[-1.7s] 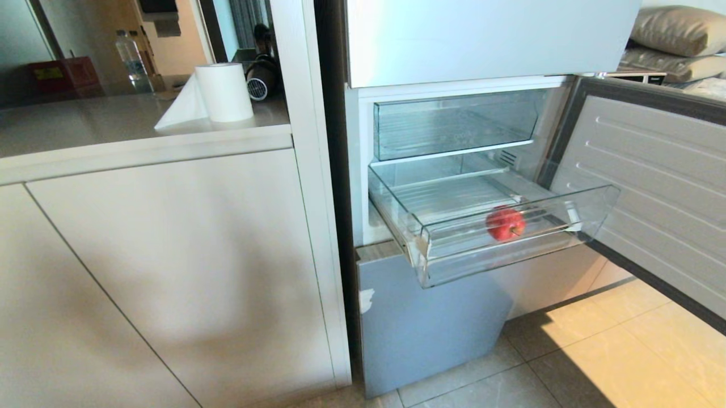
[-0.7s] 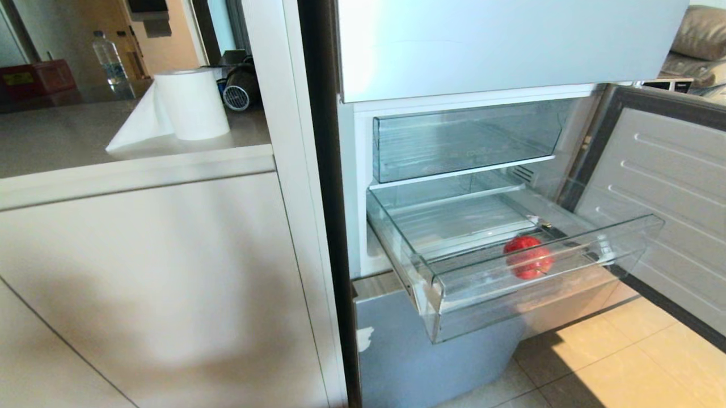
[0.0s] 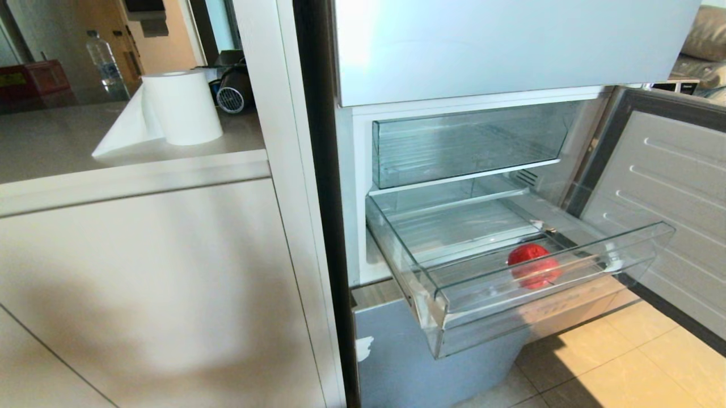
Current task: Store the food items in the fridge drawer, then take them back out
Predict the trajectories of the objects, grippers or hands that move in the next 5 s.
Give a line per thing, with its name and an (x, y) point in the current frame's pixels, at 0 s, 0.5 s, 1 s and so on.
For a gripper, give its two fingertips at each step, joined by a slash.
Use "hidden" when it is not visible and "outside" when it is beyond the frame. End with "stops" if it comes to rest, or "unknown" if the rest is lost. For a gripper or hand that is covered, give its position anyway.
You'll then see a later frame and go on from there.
red apple: (535, 266) (535, 266) (535, 266) (535, 266) (536, 266) (540, 267) (546, 262) (599, 228) (638, 203) hidden hidden
robot's right gripper: outside (616, 192)/(618, 192) (521, 199)/(553, 199) (498, 225)/(540, 223) (487, 244)/(531, 240) (486, 251)/(531, 246) (493, 246)/(524, 243) (513, 201)/(547, 199) (617, 180)/(662, 178) outside outside

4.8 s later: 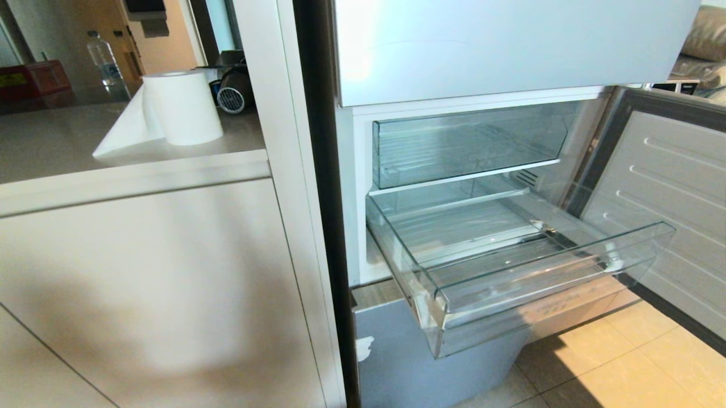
clear plastic fridge drawer: (504, 257) (504, 257) (504, 257) (479, 254) (398, 251) (355, 249) (350, 249) (345, 248) stops
silver fridge door with white lining: (677, 213) (677, 213) (677, 213) (661, 209) (610, 202) (583, 197) (579, 196) (574, 194) stops

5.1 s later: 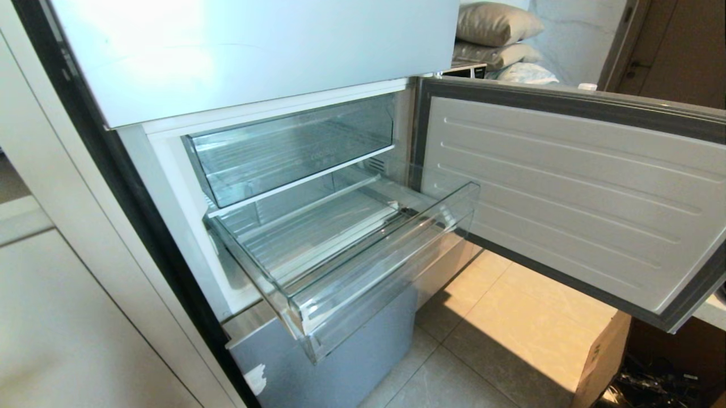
clear plastic fridge drawer: (344, 248) (344, 248) (344, 248) (344, 248) (344, 248) (344, 248) (349, 248) (364, 248) (378, 247) (436, 248) (441, 249)
silver fridge door with white lining: (573, 194) (573, 194) (573, 194) (573, 194) (573, 194) (573, 194) (577, 195) (589, 198) (600, 201) (635, 205) (639, 206)

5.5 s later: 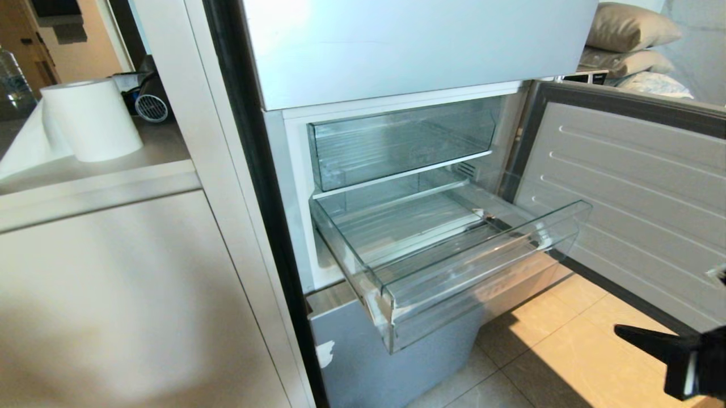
clear plastic fridge drawer: (441, 249) (428, 235) (415, 221) (402, 207) (401, 205) (400, 205) (400, 205) (400, 205) (400, 205) (400, 196) (399, 184)
silver fridge door with white lining: (639, 206) (639, 206) (639, 206) (639, 206) (639, 206) (639, 206) (639, 206) (639, 206) (639, 206) (633, 198) (625, 188)
robot's right gripper: (600, 310)/(601, 309) (502, 255)/(503, 255) (440, 220)/(440, 220) (429, 209)/(430, 209) (427, 204)/(427, 204) (474, 181)/(475, 181) (692, 278)/(693, 278) outside outside stops

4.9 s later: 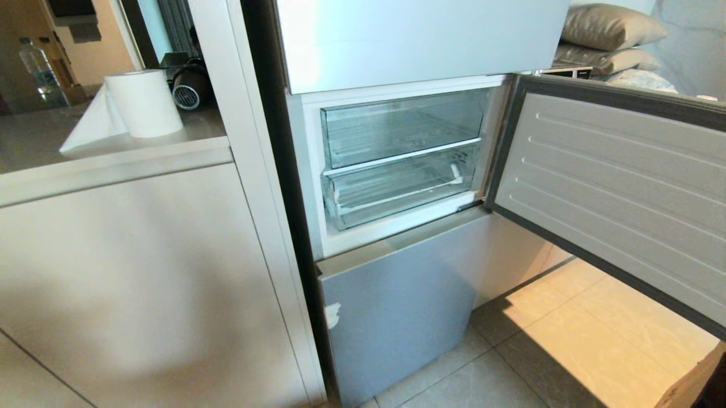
robot's right gripper: outside outside outside (673, 58)/(673, 59) outside outside outside outside outside outside outside

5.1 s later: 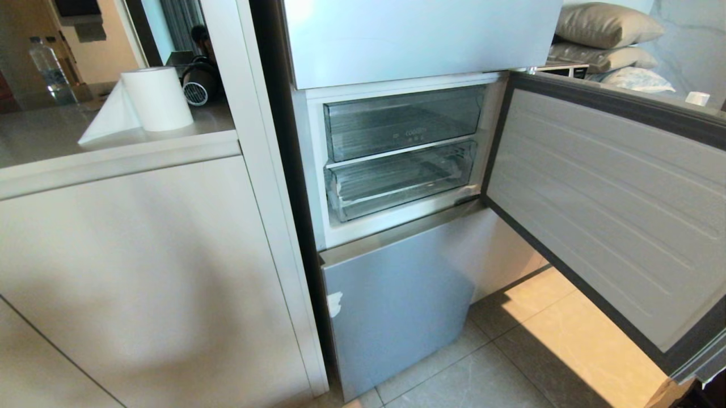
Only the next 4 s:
silver fridge door with white lining: (616, 202) (610, 209) (555, 200) (498, 190) (440, 180) (417, 165) stops
robot's right gripper: outside outside (686, 166)/(687, 167) (574, 138)/(575, 139) (437, 127)/(438, 128) (396, 144)/(396, 145) (493, 213)/(494, 214) (718, 347)/(720, 347) outside

